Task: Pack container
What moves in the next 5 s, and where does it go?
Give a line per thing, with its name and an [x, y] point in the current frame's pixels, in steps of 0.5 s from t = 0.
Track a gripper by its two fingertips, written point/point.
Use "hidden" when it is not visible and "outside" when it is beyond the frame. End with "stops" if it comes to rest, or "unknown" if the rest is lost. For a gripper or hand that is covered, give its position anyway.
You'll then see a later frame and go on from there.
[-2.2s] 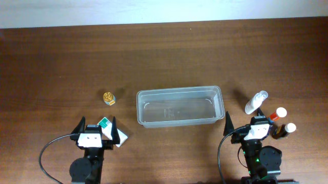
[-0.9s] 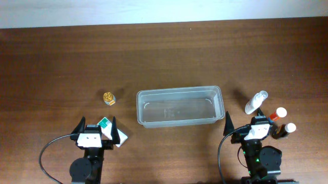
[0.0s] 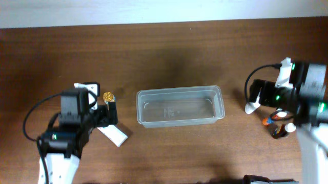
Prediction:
white spray bottle: [256, 102] [256, 102] [256, 102] [256, 101] [248, 96] [229, 89] [212, 99] [210, 102] stops
robot's right gripper: [252, 89]/[280, 95] [248, 90]/[273, 98] [250, 95]/[262, 100] [255, 97]/[258, 98] [257, 95]/[260, 96] [227, 88]/[230, 88] [211, 96]/[214, 96] [208, 97]/[217, 96] [251, 74]/[272, 78] [272, 107]/[291, 118] [269, 110]/[282, 117]

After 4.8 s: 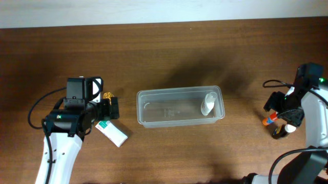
orange tube with white cap: [274, 117] [271, 112] [267, 108] [258, 106] [242, 107] [225, 107] [215, 108] stops
robot's right gripper: [267, 110]/[284, 121] [272, 112]/[279, 116] [273, 114]/[277, 116] [247, 87]/[252, 87] [221, 94]/[225, 94] [216, 98]/[221, 97] [215, 98]/[222, 97] [216, 99]/[224, 98] [266, 90]/[293, 102] [281, 120]/[301, 140] [281, 124]/[290, 132]

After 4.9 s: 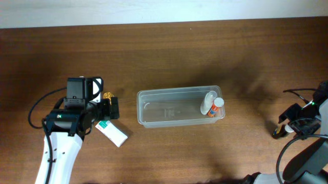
dark bottle with white cap: [283, 131] [283, 131] [245, 102] [202, 90] [196, 94] [198, 97] stops
robot's left gripper: [89, 107]/[116, 105] [89, 107]/[116, 105] [89, 107]/[116, 105] [89, 107]/[116, 105] [89, 107]/[116, 105] [89, 107]/[116, 105] [89, 107]/[116, 105] [89, 108]/[116, 105] [95, 93]/[118, 88] [106, 101]/[113, 99] [111, 88]/[119, 87]
robot's right gripper: [280, 123]/[291, 134] [284, 127]/[287, 130] [266, 100]/[270, 101] [204, 89]/[207, 88] [195, 90]/[198, 89] [196, 96]/[202, 95] [196, 96]/[204, 93] [250, 64]/[276, 70] [248, 87]/[271, 94] stops

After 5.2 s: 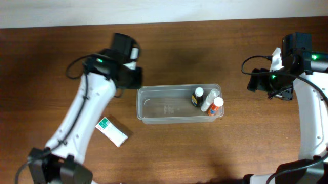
white and green packet: [112, 132] [112, 132] [112, 132] [112, 132] [112, 132] [112, 132] [112, 132] [113, 128] [132, 117] [151, 107] [165, 114]
robot's left gripper: [131, 81]/[140, 81] [181, 100]/[190, 102] [179, 107]/[193, 110] [117, 89]/[145, 83] [93, 123]/[111, 104] [103, 141]/[119, 122] [106, 144]/[119, 128] [110, 129]/[115, 124] [129, 86]/[137, 84] [156, 91]/[161, 100] [163, 94]/[171, 117]

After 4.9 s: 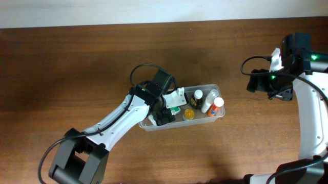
robot's left gripper: [163, 95]/[170, 117] [119, 67]/[144, 79] [81, 81]/[108, 77] [75, 115]/[104, 112] [79, 144]/[108, 140] [79, 144]/[108, 141] [80, 144]/[108, 141] [80, 144]/[108, 141] [80, 126]/[107, 123] [86, 117]/[113, 118] [86, 117]/[113, 118]
robot's right gripper: [248, 88]/[271, 94] [245, 84]/[268, 89] [231, 77]/[257, 78] [238, 110]/[267, 110] [234, 131]/[261, 132] [234, 117]/[262, 115] [228, 112]/[255, 109] stops

